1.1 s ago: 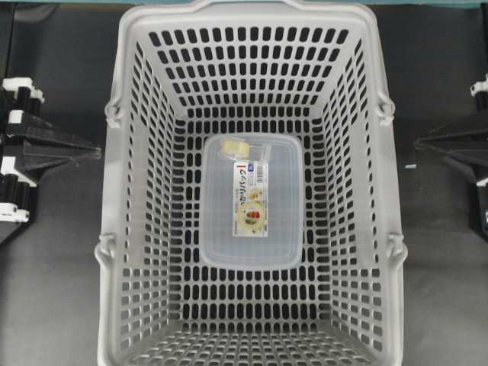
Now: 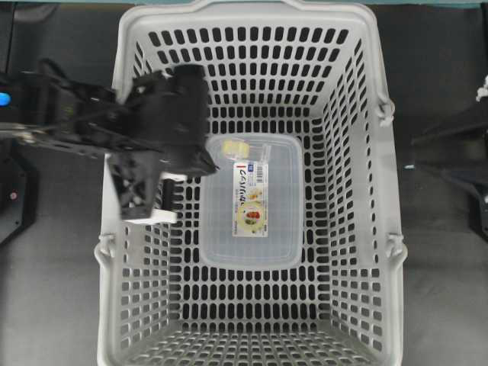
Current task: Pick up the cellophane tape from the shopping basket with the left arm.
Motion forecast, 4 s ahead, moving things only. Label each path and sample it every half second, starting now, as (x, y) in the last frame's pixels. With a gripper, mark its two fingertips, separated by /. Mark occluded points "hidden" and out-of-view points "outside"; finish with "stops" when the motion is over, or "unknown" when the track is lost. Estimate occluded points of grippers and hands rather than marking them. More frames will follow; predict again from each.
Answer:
yellowish cellophane tape roll: (251, 216) (251, 216) (251, 216) (251, 215) (251, 214) (252, 194) (251, 173) stops
robot's left gripper: (217, 166)/(216, 171) (252, 153)/(247, 206) (262, 184)/(256, 237) (260, 188)/(255, 240) (260, 198)/(257, 229) (268, 159)/(266, 199) (261, 155)/(258, 194) stops
robot's right gripper: (436, 165)/(434, 127) (450, 174)/(445, 108) (455, 173)/(450, 107) (454, 174)/(449, 108) (462, 172)/(457, 106) stops

